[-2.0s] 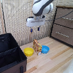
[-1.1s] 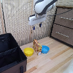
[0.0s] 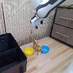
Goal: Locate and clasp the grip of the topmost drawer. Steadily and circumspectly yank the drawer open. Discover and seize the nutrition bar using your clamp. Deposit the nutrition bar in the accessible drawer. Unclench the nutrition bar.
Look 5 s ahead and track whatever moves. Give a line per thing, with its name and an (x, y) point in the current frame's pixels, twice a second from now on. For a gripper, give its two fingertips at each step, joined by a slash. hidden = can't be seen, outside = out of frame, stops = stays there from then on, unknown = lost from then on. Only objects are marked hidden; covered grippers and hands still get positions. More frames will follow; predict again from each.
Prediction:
gripper: (41, 24)/(37, 28) (41, 23)/(37, 27) (43, 20)/(38, 25) (45, 19)/(41, 25) (48, 18)/(45, 24) (53, 18)/(50, 24) (59, 16)/(56, 23) (63, 16)/(60, 22) (67, 16)/(65, 22) (69, 17)/(67, 23) (69, 17)/(68, 19)

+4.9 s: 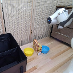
brown fabric drawer with metal handle: (65, 18) (64, 18) (62, 20) (61, 21) stops
gripper: (69, 17)/(68, 20) (67, 18)/(66, 20) (60, 21)/(60, 22) (58, 23)/(58, 24) (57, 20)/(56, 27) (52, 21)/(51, 28) (52, 21)/(50, 28) (52, 21)/(49, 27) (49, 22)/(46, 28) (46, 23)/(42, 29) (45, 26)/(41, 31)

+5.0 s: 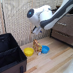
yellow nutrition bar box: (37, 47) (37, 47) (37, 47) (37, 47) (37, 47) (37, 47) (37, 47) (38, 47) (38, 47) (38, 44) (37, 39)
gripper: (45, 26)/(41, 31) (44, 26)/(40, 31) (44, 29)/(39, 34) (43, 32)/(38, 36) (42, 34)/(36, 37) (41, 33)/(35, 36) (42, 36)/(36, 38) (41, 43)/(36, 45) (40, 44)/(34, 47) (39, 44)/(35, 46) (37, 42)/(36, 43)

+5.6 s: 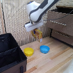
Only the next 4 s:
yellow nutrition bar box: (37, 34) (37, 25) (37, 15) (40, 7) (44, 2) (53, 0) (63, 0) (65, 2) (65, 4)
gripper: (37, 32)/(35, 33) (36, 23)/(34, 24) (37, 13)/(35, 14) (39, 5)/(37, 6) outside/(42, 1) outside outside outside outside

